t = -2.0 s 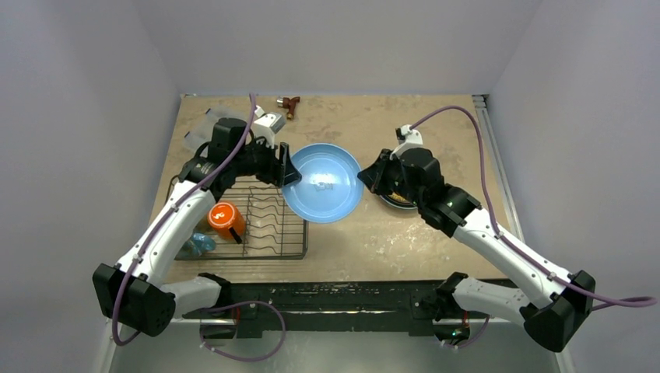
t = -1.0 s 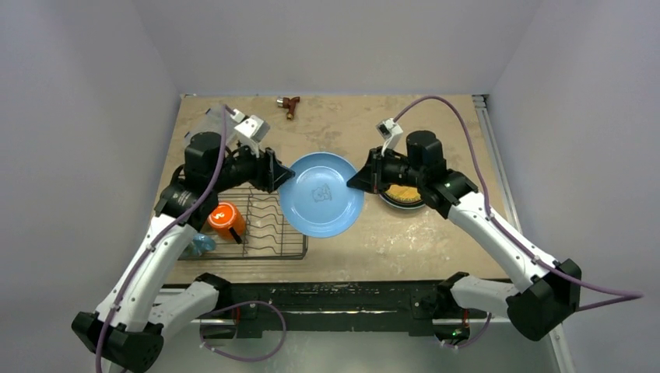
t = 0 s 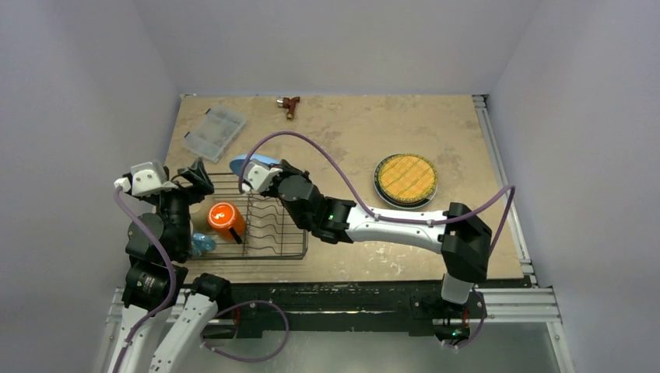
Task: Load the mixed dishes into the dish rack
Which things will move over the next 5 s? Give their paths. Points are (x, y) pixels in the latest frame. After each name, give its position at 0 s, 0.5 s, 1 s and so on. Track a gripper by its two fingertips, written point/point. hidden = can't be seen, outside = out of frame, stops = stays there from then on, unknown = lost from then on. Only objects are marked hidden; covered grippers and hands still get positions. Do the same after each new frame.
light blue plate: (263, 171) (262, 169) (260, 175) (256, 183) (254, 181) (252, 176) (250, 173) (252, 182) (254, 191) stops
robot's right gripper: (281, 160)/(282, 159) (277, 160)/(278, 158) (271, 171)/(272, 169) (262, 173)/(263, 171) (262, 189)/(264, 179) (263, 175)/(264, 173) (264, 165)/(266, 162) (260, 175)/(261, 171) (264, 187)/(265, 183) (270, 191)/(272, 183) (266, 185)/(276, 165)

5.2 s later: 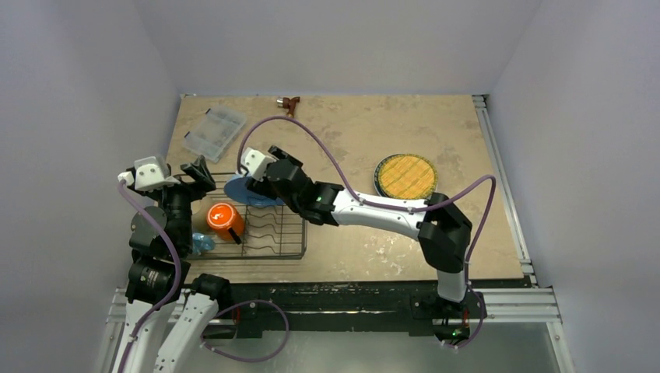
robot's left gripper: (169, 163)/(200, 155) (170, 163)/(200, 155) (172, 163)/(202, 155) (203, 153)/(234, 152) (226, 152)/(255, 157) stops
robot's right gripper: (266, 175)/(279, 156) (266, 181)/(284, 157) (267, 192)/(286, 167) (399, 147)/(427, 150) (426, 179)/(437, 190) (415, 189)/(421, 198) (413, 191)/(416, 199) (414, 196)/(415, 202) stops

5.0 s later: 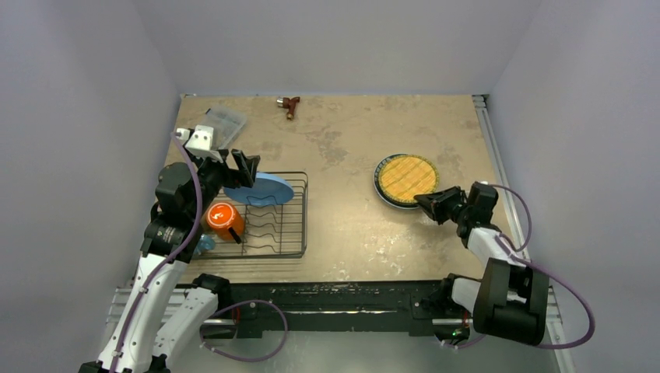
yellow woven plate: (408, 178) (409, 171) (375, 153) (348, 153) (329, 158) (328, 165) (331, 172) (302, 186) (257, 208) (255, 204) (252, 205)
robot's left gripper: (228, 150)/(257, 156) (230, 150)/(259, 156) (274, 154)/(293, 163) (291, 162)/(305, 171) (303, 168)/(306, 170) (306, 173)/(306, 174) (286, 164)/(299, 174) (197, 158)/(232, 156) (162, 167)/(199, 158) (164, 166)/(201, 157) (167, 165)/(203, 157)
robot's right gripper: (416, 197)/(416, 199) (417, 190)/(418, 192) (399, 172)/(400, 173) (368, 171)/(368, 172) (353, 174)/(354, 174) (348, 171)/(354, 166) (352, 169)/(353, 168) (317, 184)/(319, 181) (269, 196)/(270, 193) (264, 190)/(265, 187) (262, 192)/(263, 189)

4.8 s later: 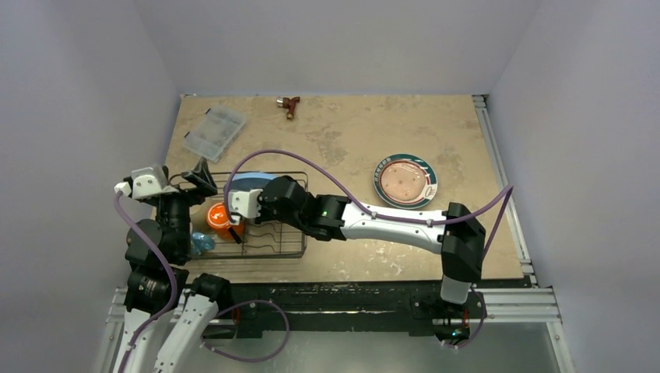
robot's right gripper: (264, 193)/(264, 189) (258, 185)/(258, 181) (259, 183)/(259, 179) (260, 185)/(260, 182) (262, 192)/(263, 189) (265, 190)/(267, 177) (262, 192)/(265, 178) (250, 195)/(250, 183) (258, 195)/(262, 175) (260, 188)/(268, 167) (262, 191)/(271, 168)

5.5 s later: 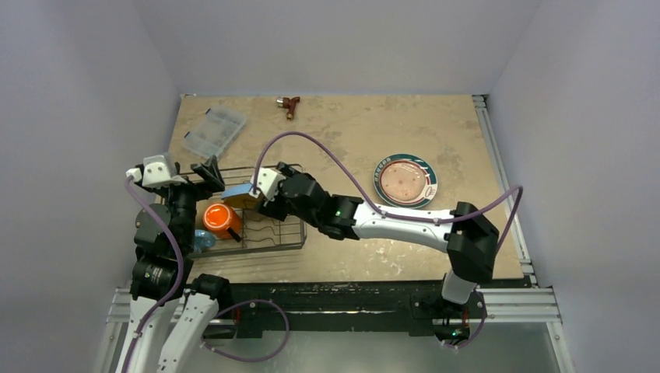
translucent pink plate: (403, 181) (403, 181) (403, 181) (403, 178) (402, 174) (385, 173) (343, 176) (318, 181) (316, 186) (317, 190) (320, 191)
robot's left gripper: (179, 162)/(213, 155) (182, 161)/(216, 155) (190, 159)/(224, 155) (193, 158)/(227, 155) (208, 154)/(241, 154) (271, 152)/(291, 163) (298, 167)/(308, 175) (298, 171)/(298, 172) (298, 174)/(299, 175) (285, 168)/(294, 176) (202, 157)/(232, 158)
robot's right gripper: (269, 198)/(282, 174) (306, 177)/(330, 163) (414, 161)/(433, 173) (414, 181)/(426, 189) (418, 184)/(419, 184) (405, 157)/(406, 157) (352, 164)/(353, 164) (335, 166)/(352, 154) (331, 180)/(340, 167) (332, 173)/(332, 172) (347, 177)/(348, 176)

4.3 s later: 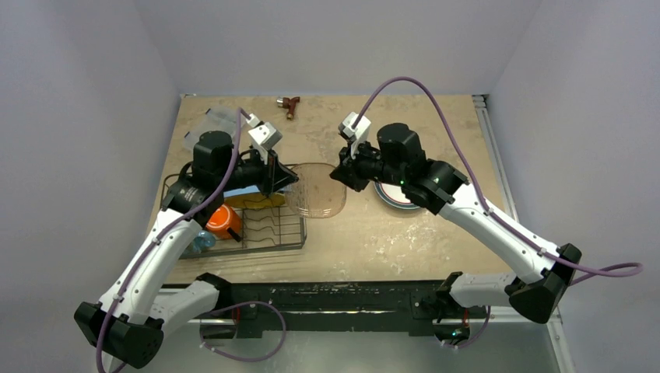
translucent pink plate: (316, 190) (319, 191) (300, 202) (258, 221) (245, 216) (249, 207) (253, 205) (258, 206) stops
robot's left gripper: (297, 176)/(298, 177) (231, 155)/(257, 163) (190, 160)/(220, 156) (188, 160)/(218, 155) (188, 159)/(217, 155) (189, 159)/(218, 154) (191, 159)/(219, 154) (192, 158)/(220, 154) (194, 158)/(222, 154) (198, 158)/(226, 154) (203, 158)/(230, 155)
robot's right gripper: (331, 174)/(332, 173) (358, 161)/(359, 161) (316, 190)/(317, 189) (261, 221)/(261, 220) (245, 201)/(245, 201) (251, 192)/(252, 191) (254, 199)/(254, 191) (257, 202)/(261, 182) (327, 166)/(359, 150) (428, 164)/(444, 179) (432, 183)/(441, 193)

